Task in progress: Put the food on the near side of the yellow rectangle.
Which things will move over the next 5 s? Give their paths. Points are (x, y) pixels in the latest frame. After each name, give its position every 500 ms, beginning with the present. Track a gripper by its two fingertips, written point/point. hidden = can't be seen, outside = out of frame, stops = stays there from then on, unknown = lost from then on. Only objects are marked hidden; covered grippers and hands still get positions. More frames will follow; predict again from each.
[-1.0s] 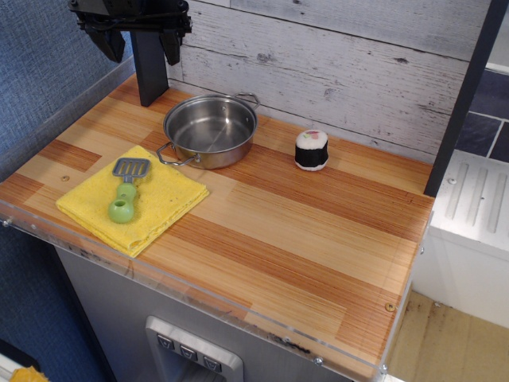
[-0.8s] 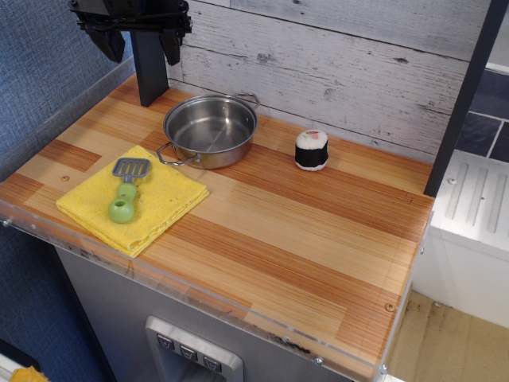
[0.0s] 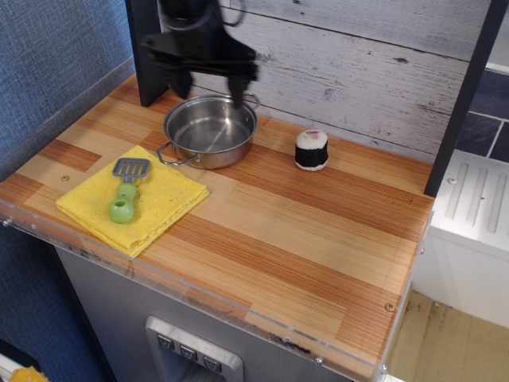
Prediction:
plush sushi roll: (311, 150) (311, 150) (311, 150) (296, 146) (294, 146) (272, 145) (250, 143) (204, 187) (158, 231) stops
black robot gripper: (183, 98)/(238, 107) (235, 117)/(286, 129) (280, 140)/(327, 156) (278, 154)/(313, 166) (281, 155)/(310, 166) (260, 153)/(289, 164) (239, 151)/(269, 162) (192, 195)/(221, 208) (146, 240)/(174, 254) (139, 234)/(188, 258) (139, 220)/(189, 242)

